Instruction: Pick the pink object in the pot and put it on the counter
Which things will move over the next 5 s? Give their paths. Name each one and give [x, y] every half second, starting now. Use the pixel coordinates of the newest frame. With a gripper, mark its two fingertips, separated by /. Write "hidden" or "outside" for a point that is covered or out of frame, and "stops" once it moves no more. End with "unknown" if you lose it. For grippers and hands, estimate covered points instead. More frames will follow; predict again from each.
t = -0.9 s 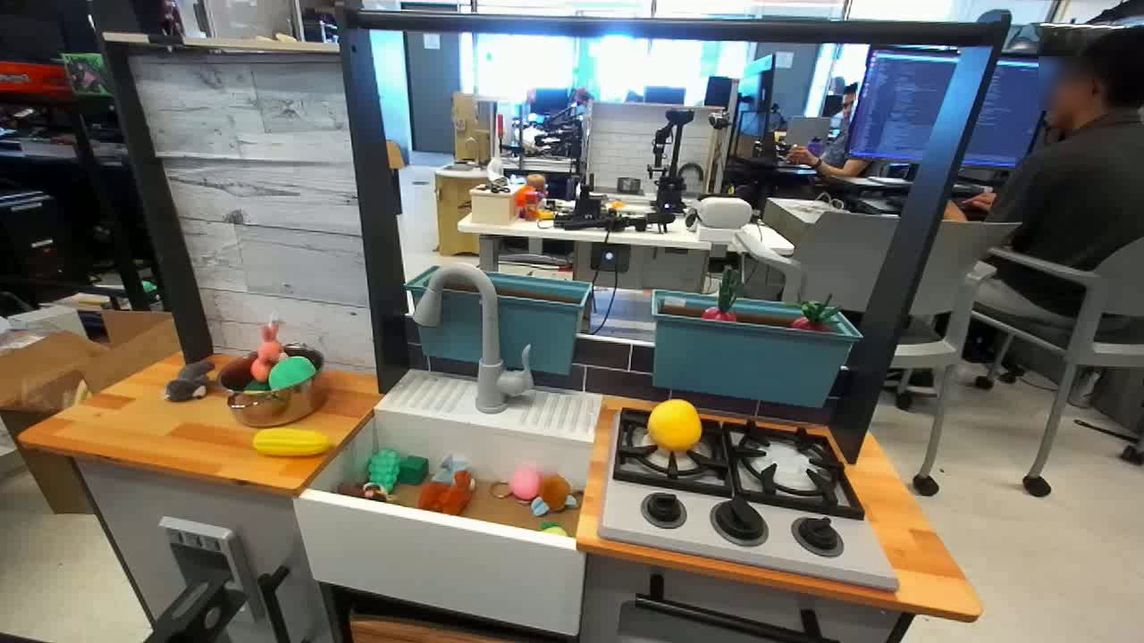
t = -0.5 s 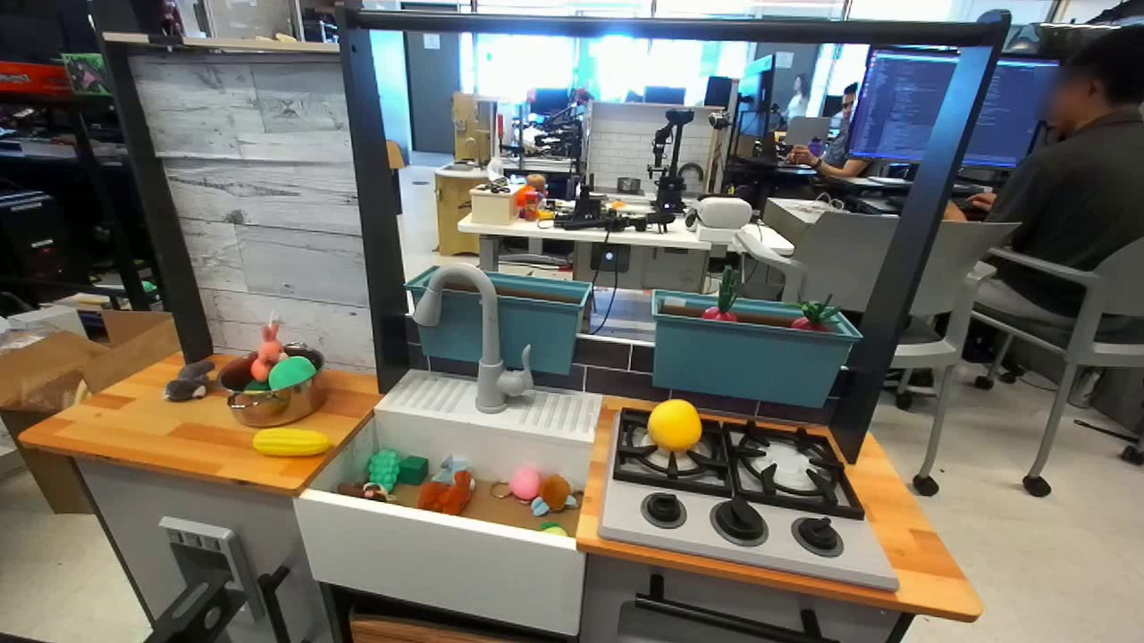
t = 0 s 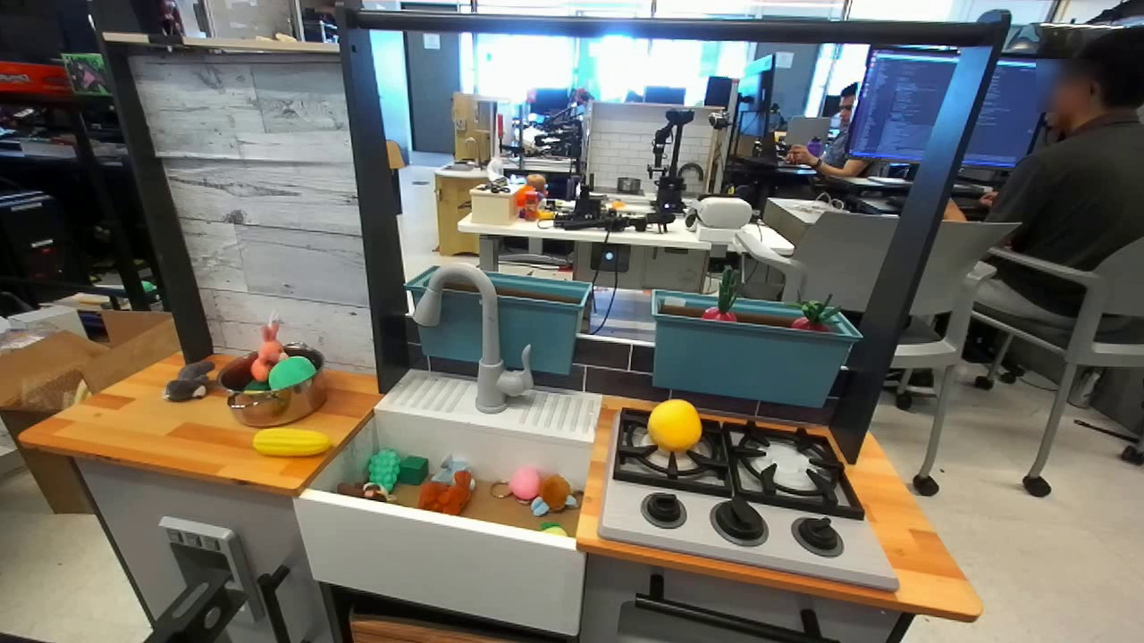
pink plush toy: [268, 355] [268, 355] [268, 355] [268, 355] [268, 355] [268, 355] [268, 355] [268, 355] [271, 356] [283, 357] [295, 359]
gripper: outside outside outside [83, 312]/[30, 274] [165, 355]/[131, 320] [216, 375]/[196, 343] [231, 389]/[218, 359] [250, 365]/[241, 336] [270, 384]/[261, 359] [301, 373]/[293, 354] [305, 359]/[302, 352]

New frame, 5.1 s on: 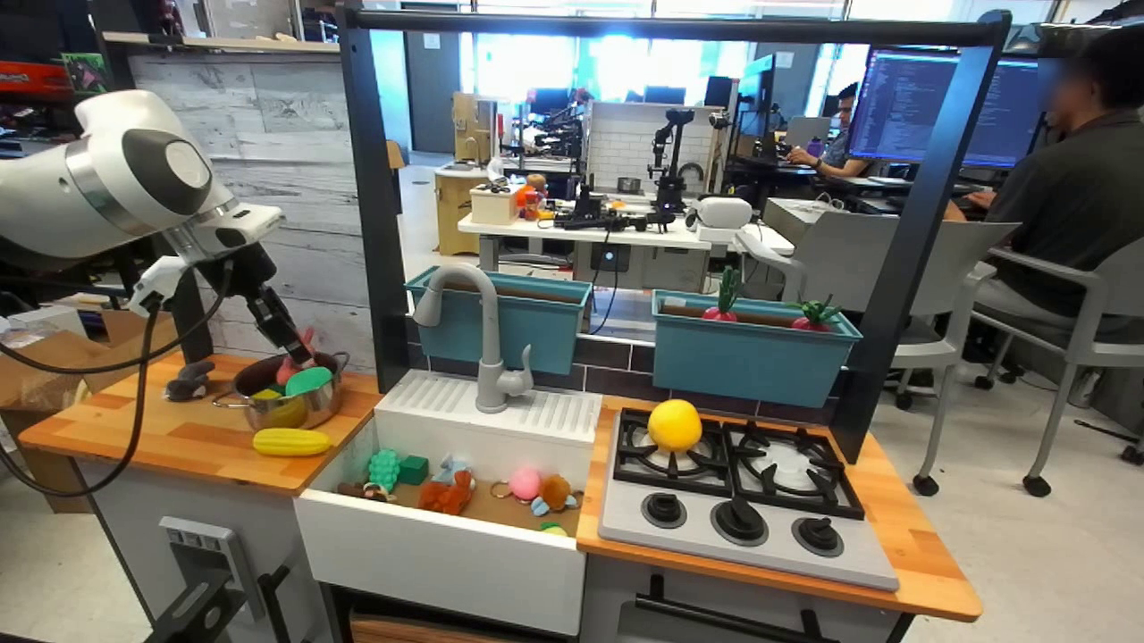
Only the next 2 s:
pink plush toy: [297, 359] [270, 338] [235, 347] [196, 373] [157, 398]
gripper: [305, 359]/[303, 353] [286, 341]/[284, 339] [228, 298]/[226, 296] [171, 319]/[162, 312] [176, 319]/[164, 309]

